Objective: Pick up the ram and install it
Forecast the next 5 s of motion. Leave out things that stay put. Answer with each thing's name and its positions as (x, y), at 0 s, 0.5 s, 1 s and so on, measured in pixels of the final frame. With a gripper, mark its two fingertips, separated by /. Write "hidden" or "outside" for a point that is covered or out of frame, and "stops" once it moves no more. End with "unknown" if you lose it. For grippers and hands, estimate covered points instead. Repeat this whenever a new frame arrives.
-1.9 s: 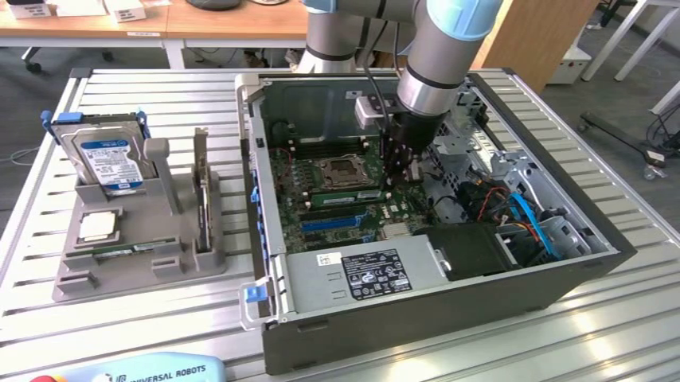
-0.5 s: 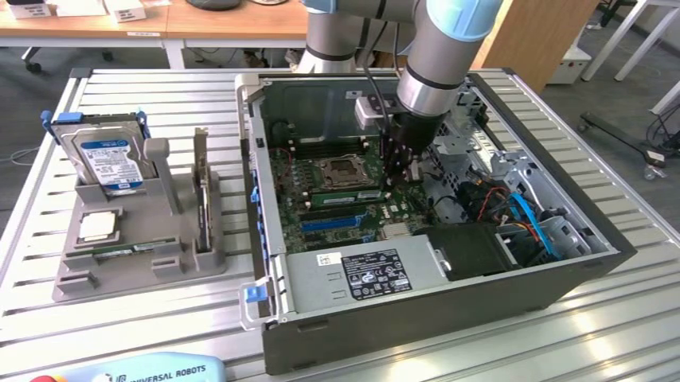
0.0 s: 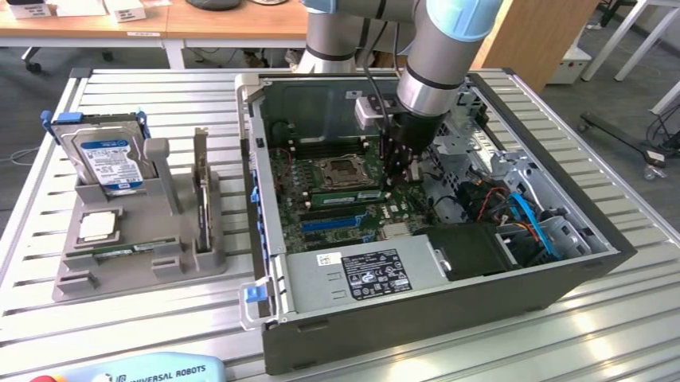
gripper: (386, 188)/(386, 188) (386, 187)/(386, 187) (387, 183)/(387, 183) (388, 181)/(388, 181) (388, 181)/(388, 181) (385, 181)/(385, 181) (379, 182)/(379, 182) (371, 183)/(371, 183) (364, 183)/(364, 183) (357, 184)/(357, 184) (346, 185)/(346, 185)

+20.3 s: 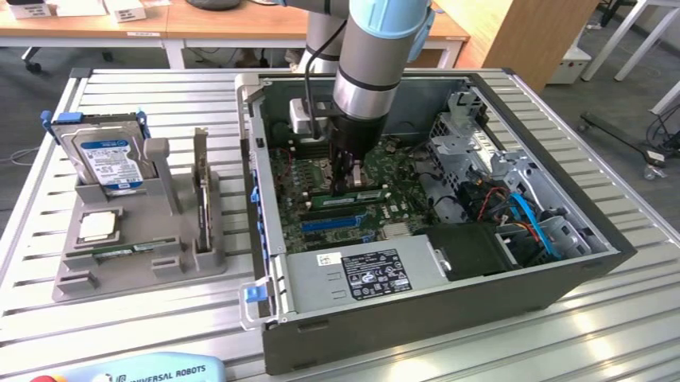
gripper: (336, 194)/(336, 194) (336, 194)/(336, 194) (336, 194)/(336, 194) (336, 192)/(337, 192) (337, 188)/(337, 189) (338, 184)/(338, 184) (339, 182)/(339, 182) (339, 181)/(339, 181) (342, 181)/(342, 181) (348, 180)/(348, 180) (353, 180)/(353, 180)

